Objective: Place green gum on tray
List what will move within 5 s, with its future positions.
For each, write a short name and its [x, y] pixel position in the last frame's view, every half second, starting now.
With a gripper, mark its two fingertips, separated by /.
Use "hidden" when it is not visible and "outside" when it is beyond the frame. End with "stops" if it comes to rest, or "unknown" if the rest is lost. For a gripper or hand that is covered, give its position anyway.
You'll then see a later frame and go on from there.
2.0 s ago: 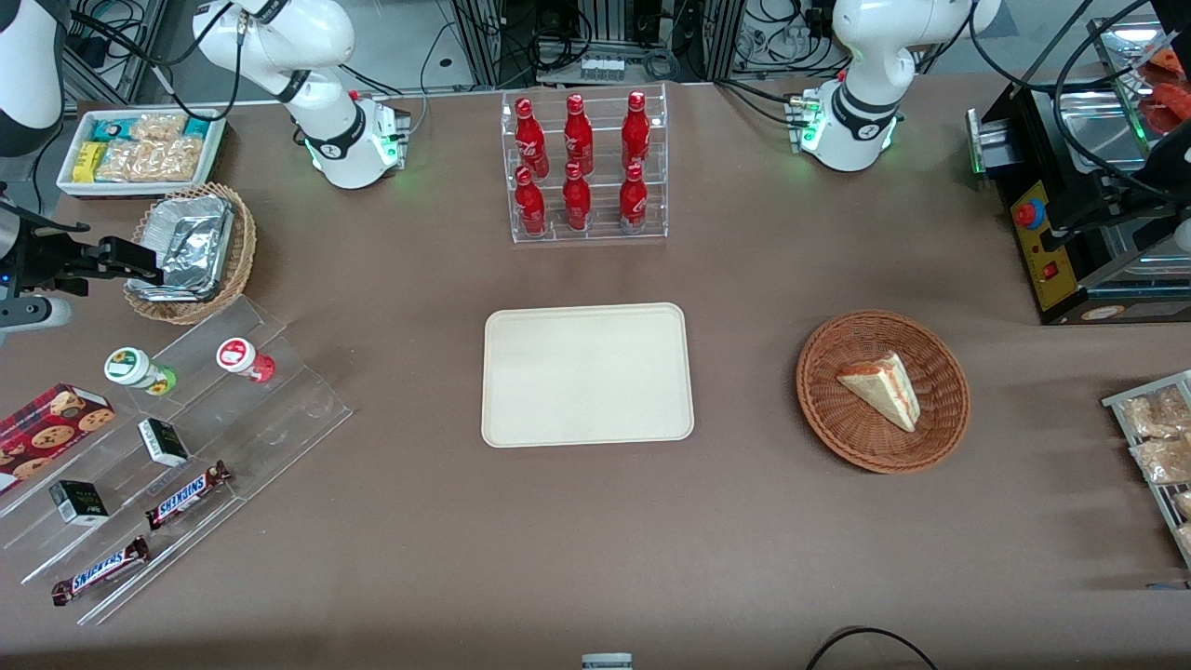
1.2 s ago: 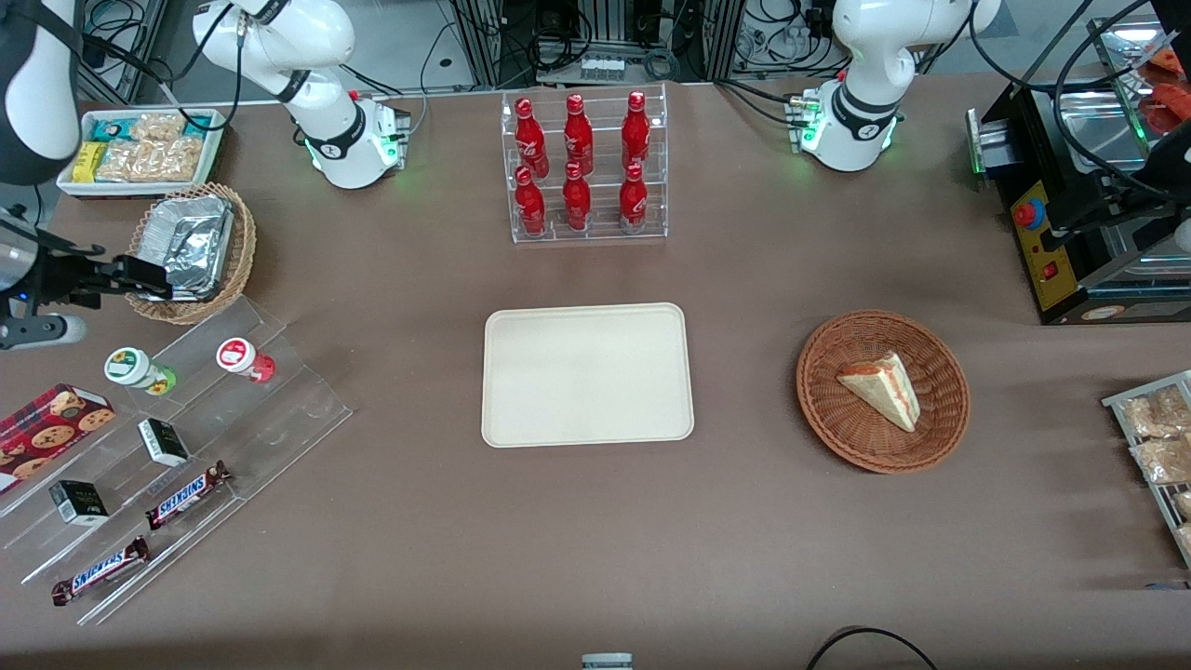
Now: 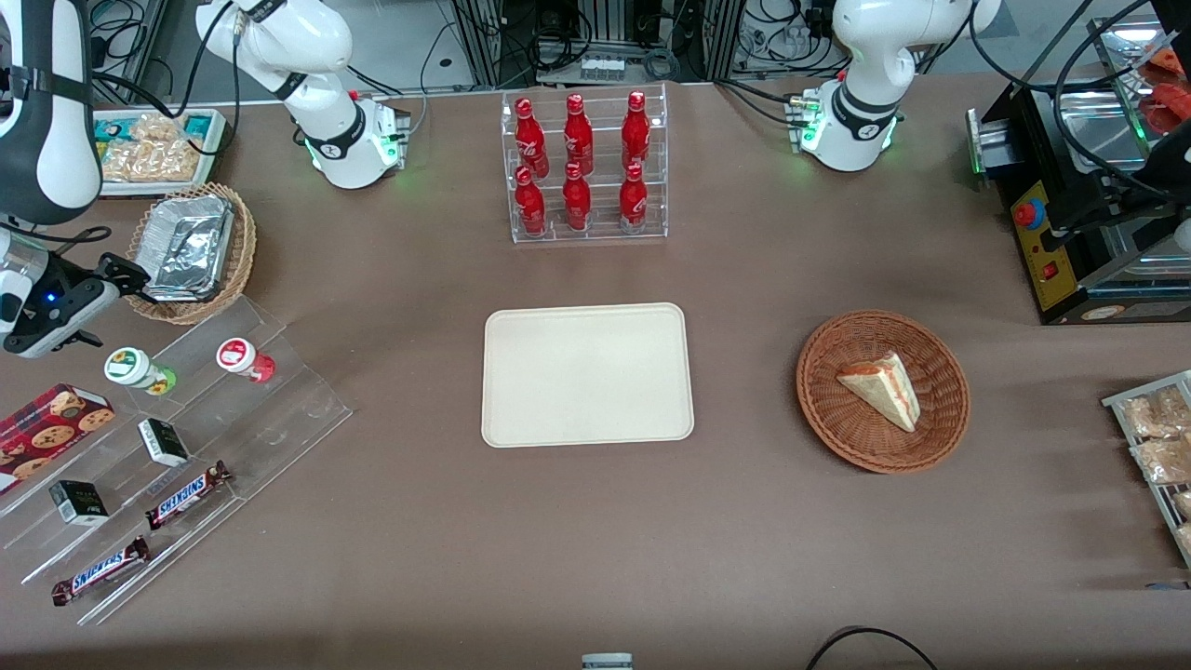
green gum bottle with white lid: [140, 370] [140, 370] [140, 370] [140, 370] [139, 371] [138, 372] [132, 371] [200, 366] [288, 356] hidden hidden
gripper: [100, 340]/[151, 302] [101, 356]/[151, 317] [102, 371]/[152, 332] [98, 379]/[148, 341] [106, 385]/[155, 348] [120, 383]/[150, 360] [101, 384]/[133, 358] [179, 376]/[210, 352] [277, 361]/[309, 341] [378, 335]/[412, 323] [465, 325]/[499, 321]

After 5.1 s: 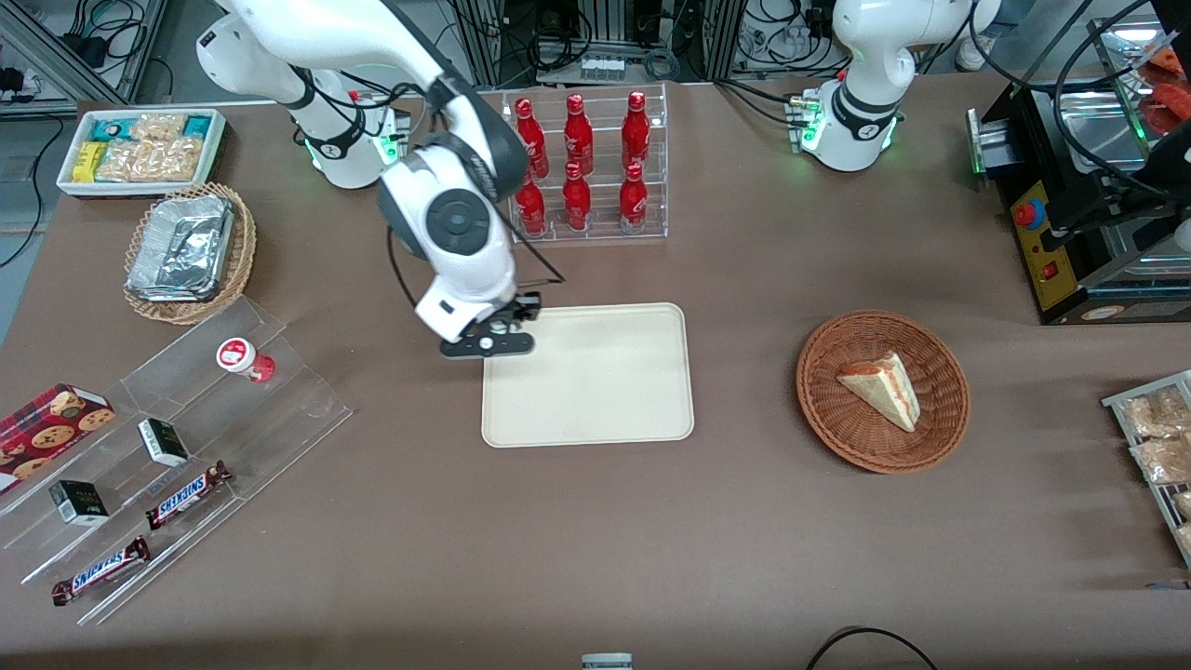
gripper: [481, 326]/[514, 323] [536, 332]/[567, 335] [562, 338]/[593, 343] [571, 349]/[601, 354] [573, 355]/[603, 360] [565, 355]/[613, 362] [554, 352]/[605, 355] [498, 344]/[554, 339] [430, 352]/[490, 344] [358, 358]/[419, 345] [269, 345]/[332, 333]

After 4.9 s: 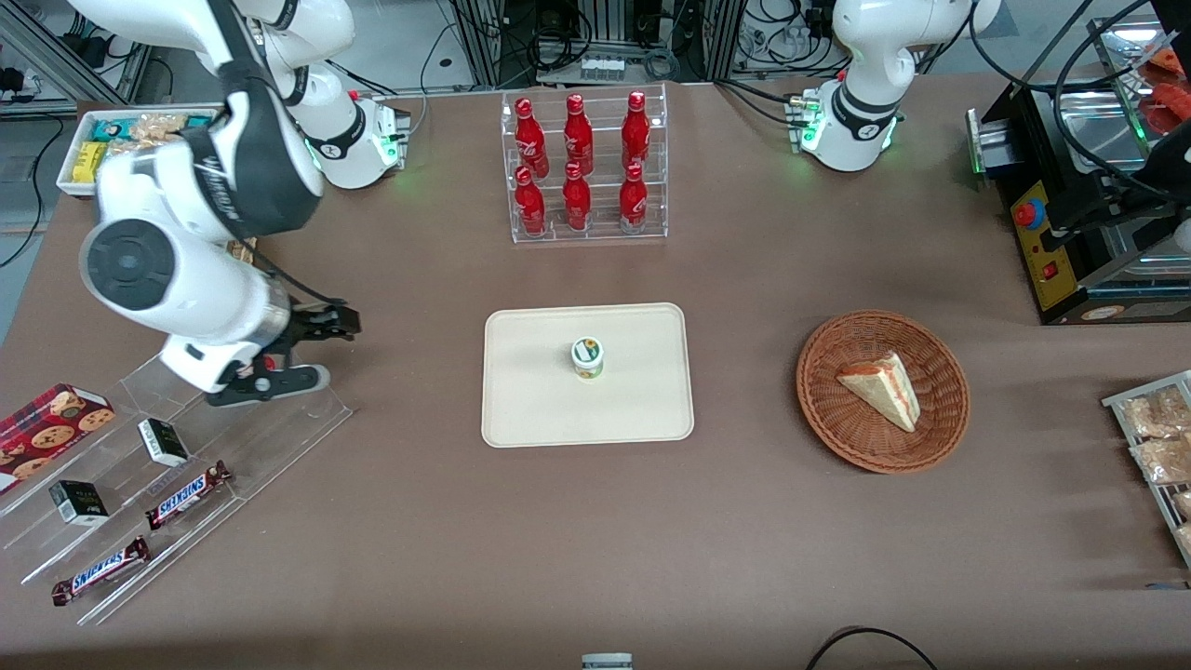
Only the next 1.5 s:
gripper: [286, 346]/[349, 334] [198, 339]/[262, 335] [167, 310]/[232, 308] [131, 281]/[197, 282]

